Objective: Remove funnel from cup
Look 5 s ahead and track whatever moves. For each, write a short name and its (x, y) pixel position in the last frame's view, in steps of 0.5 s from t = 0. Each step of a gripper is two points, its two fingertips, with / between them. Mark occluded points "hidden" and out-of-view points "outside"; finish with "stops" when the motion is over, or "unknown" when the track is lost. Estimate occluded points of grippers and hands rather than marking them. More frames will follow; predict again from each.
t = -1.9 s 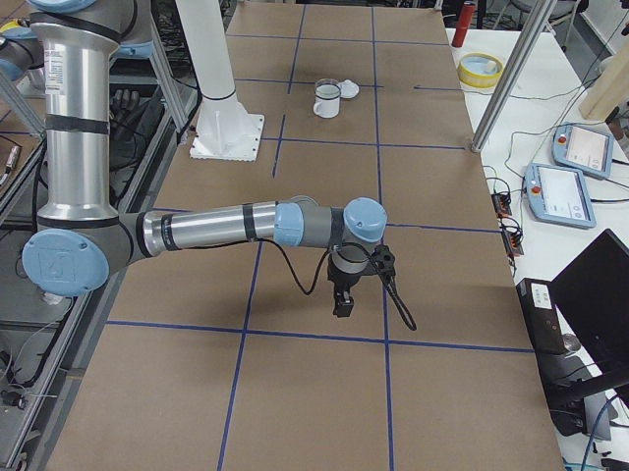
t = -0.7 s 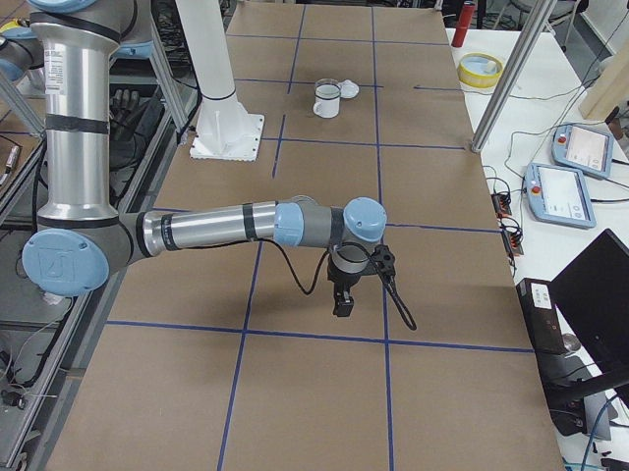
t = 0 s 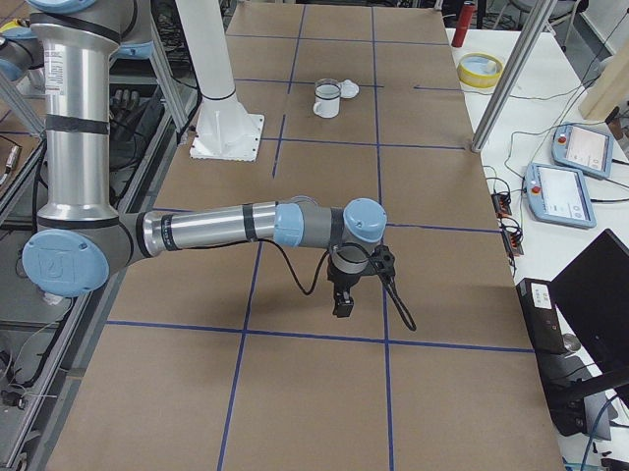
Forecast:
clear glass funnel: (327, 88) (327, 88) (327, 88) (327, 88) (327, 88) (331, 83) (342, 64) (353, 45) (370, 35) (393, 45) (398, 62)
robot's left gripper: outside (345, 31)/(346, 42) (336, 66)/(336, 78) (328, 83)/(327, 96) (326, 93)/(326, 103) (327, 99)/(327, 101) (327, 90)/(327, 90) (343, 52)/(343, 53) (377, 32)/(377, 33) (404, 37)/(405, 37) (402, 64)/(402, 64)

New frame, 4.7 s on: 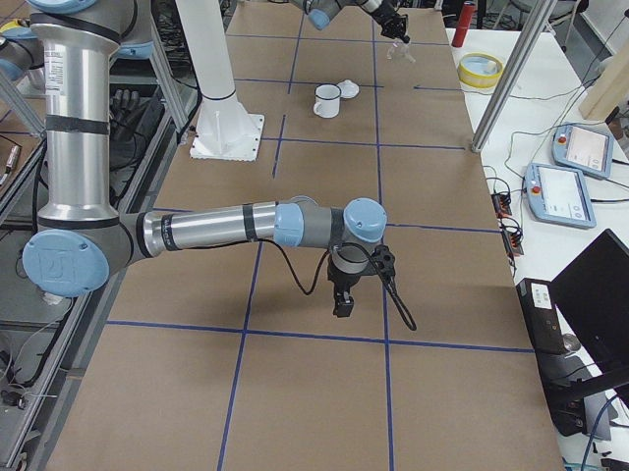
clear glass funnel: (399, 51) (397, 68) (395, 85) (394, 92) stops
robot's left gripper: (405, 46)/(406, 45) (400, 72)/(401, 72) (398, 82)/(399, 82) (398, 85)/(399, 84) (394, 87)/(402, 81) (383, 85)/(395, 81) (367, 74)/(377, 77) (355, 65)/(359, 71) (348, 68)/(351, 77) (343, 79)/(345, 89) (344, 83)/(345, 94)

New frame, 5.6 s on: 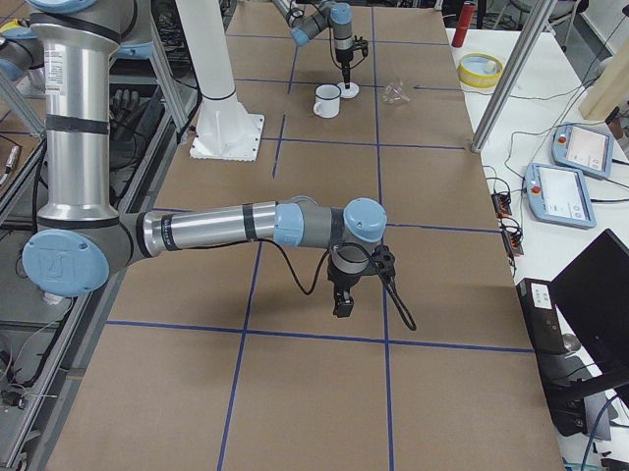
white cup lid: (347, 89) (347, 89) (348, 89) (348, 89) (351, 81) (351, 60) (345, 62) (337, 72) (329, 83) stops
robot's left gripper: (345, 84)/(346, 92) (345, 85)/(346, 92) (346, 85)/(347, 91) (347, 85)/(347, 89) (350, 78)/(351, 82) (352, 55)/(352, 60) (340, 52)/(342, 56) (325, 73)/(327, 77) (325, 81)/(327, 86) stops

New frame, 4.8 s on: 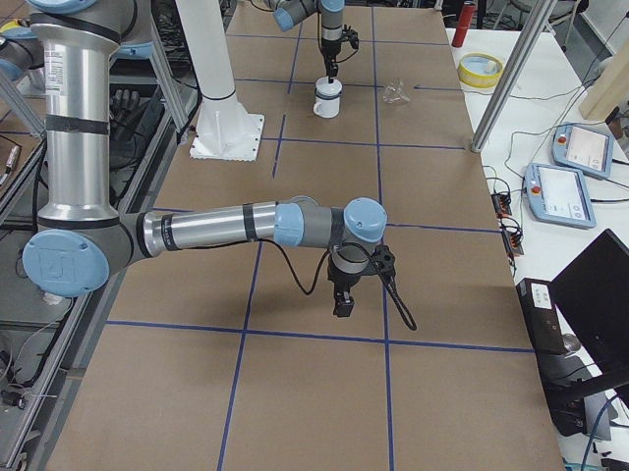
robot's left gripper: (327, 81)/(329, 86) (327, 81)/(329, 86) (327, 82)/(329, 87) (327, 82)/(329, 87) (327, 75)/(331, 88) (344, 58)/(347, 69) (369, 35)/(369, 45) (384, 4)/(382, 14) outside outside outside

